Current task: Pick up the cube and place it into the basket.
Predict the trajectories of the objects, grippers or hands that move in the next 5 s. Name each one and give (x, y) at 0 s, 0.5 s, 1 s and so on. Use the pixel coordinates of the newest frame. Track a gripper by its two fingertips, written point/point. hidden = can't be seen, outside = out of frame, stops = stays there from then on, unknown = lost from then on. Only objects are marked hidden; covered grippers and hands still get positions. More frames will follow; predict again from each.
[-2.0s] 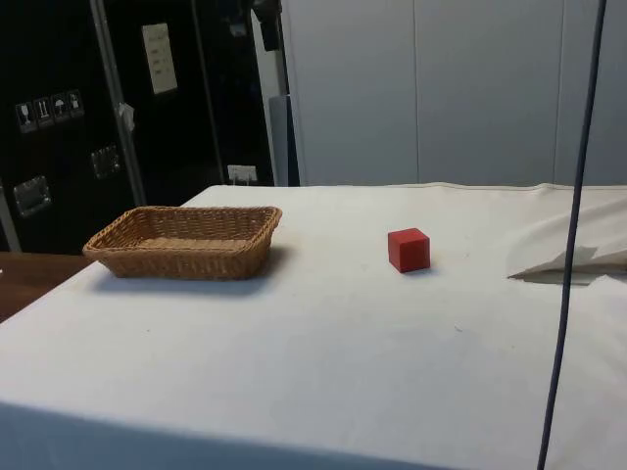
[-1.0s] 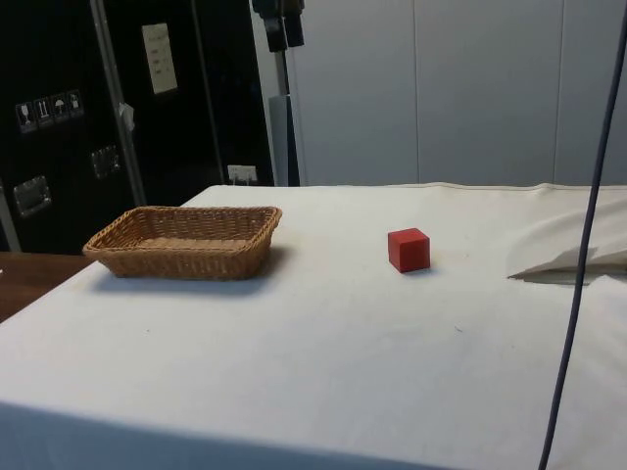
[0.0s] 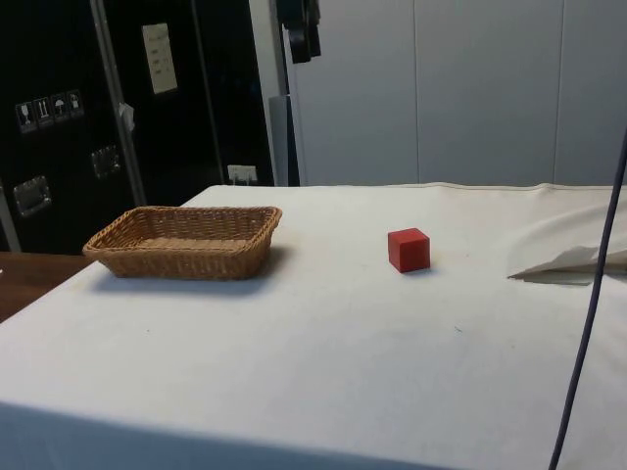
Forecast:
black two-finger gripper: (302, 61)/(312, 55) (317, 71)/(323, 65) (332, 84)/(331, 75) (348, 96)/(341, 86) (363, 109)/(350, 97) (376, 122)/(358, 109) (387, 134)/(365, 121) (391, 143)/(368, 130) (395, 152)/(372, 138) (400, 161)/(375, 147) (404, 171)/(378, 155)

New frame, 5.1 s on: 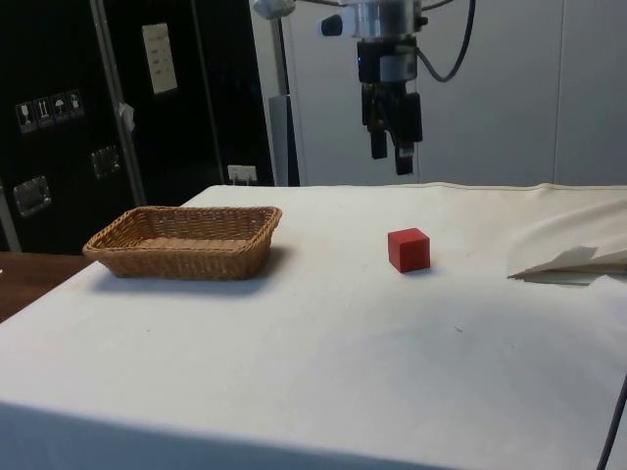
black two-finger gripper: (405, 172)/(379, 157) (409, 187)/(384, 171) (414, 203)/(390, 184) (418, 213)/(394, 194) (419, 218)/(395, 199) (418, 229)/(395, 209) (420, 242)/(396, 220) (422, 255)/(398, 231) (422, 265)/(397, 240) stops

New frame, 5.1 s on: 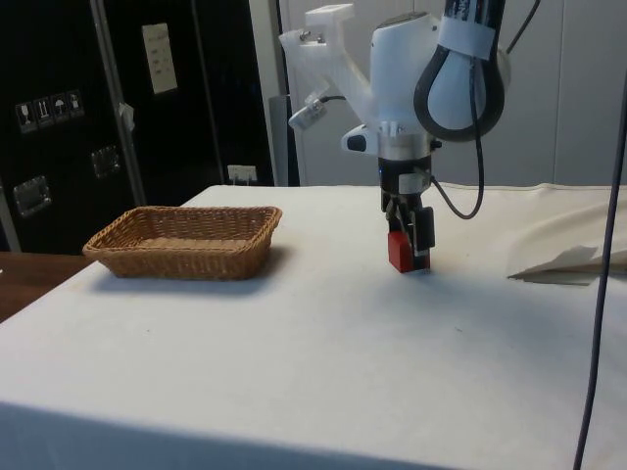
red cube: (409, 250) (409, 250) (407, 248) (405, 246) (401, 224) (395, 208) (389, 190) (384, 168) (380, 155) (372, 133) (358, 117)
black two-finger gripper: (421, 267)/(397, 242) (421, 267)/(397, 242) (417, 264)/(398, 244) (412, 261)/(399, 246) (409, 239)/(395, 224) (403, 222)/(388, 209) (397, 204)/(382, 191) (392, 181)/(378, 169) (387, 167)/(373, 156) (379, 146)/(366, 134) (362, 128)/(354, 117)

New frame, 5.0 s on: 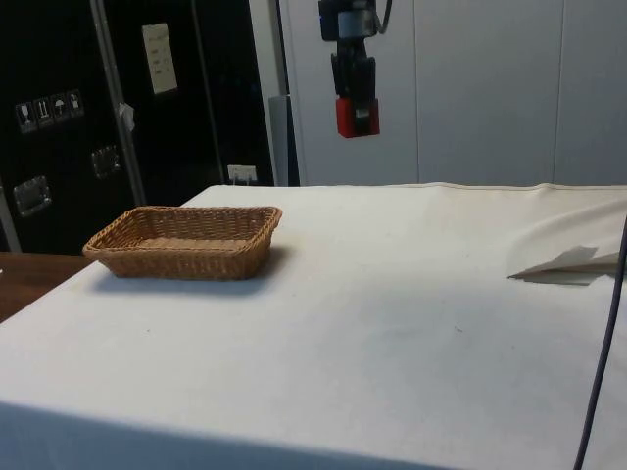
red cube: (358, 117) (345, 114) (331, 112) (315, 112) (301, 114) (285, 117) (267, 124) (247, 138) (231, 150) (218, 164) (207, 181)
black two-finger gripper: (362, 128)/(354, 117) (347, 126)/(342, 115) (332, 124)/(329, 114) (315, 125)/(316, 114) (298, 127)/(303, 116) (281, 130)/(289, 119) (262, 138)/(272, 126) (242, 151)/(254, 139) (224, 164)/(239, 151) (210, 179)/(227, 165) (198, 196)/(217, 181)

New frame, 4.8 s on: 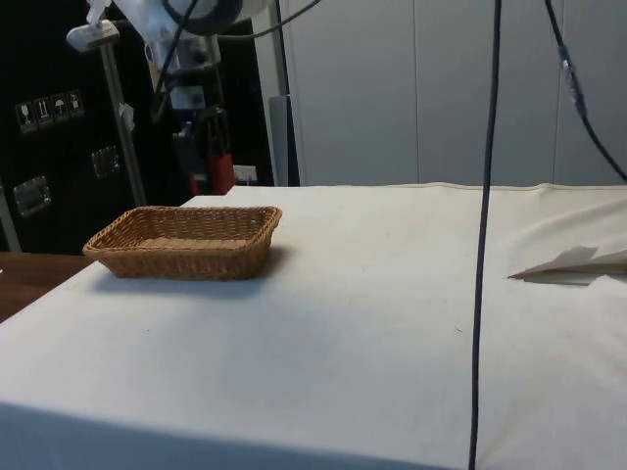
red cube: (212, 174) (200, 190) (204, 198) (203, 207) (199, 221) (199, 230) (201, 234) stops
black two-finger gripper: (203, 190)/(221, 175) (191, 206)/(211, 190) (194, 214)/(216, 197) (192, 222)/(215, 206) (188, 238)/(211, 220) (188, 246)/(211, 228) (183, 238)/(210, 218) (178, 231)/(209, 208) (172, 217)/(204, 194) (169, 202)/(201, 179) (175, 185)/(207, 164)

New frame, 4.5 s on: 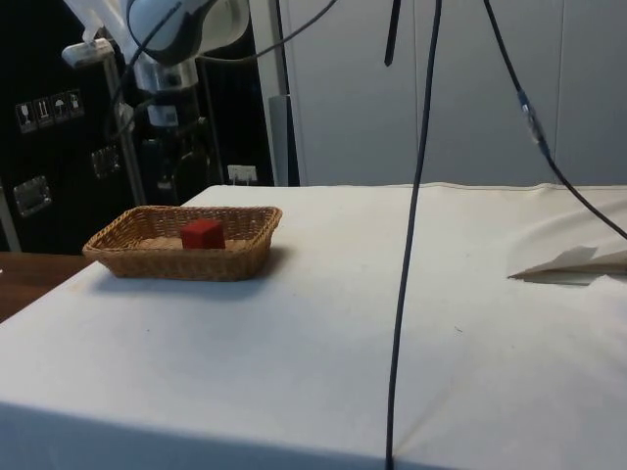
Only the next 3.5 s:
black two-finger gripper: (169, 202)/(201, 179) (175, 185)/(207, 164) (180, 168)/(214, 149) (201, 156)/(231, 138) (222, 144)/(248, 127) (241, 133)/(265, 117) (263, 127)/(284, 114) (287, 128)/(306, 117)

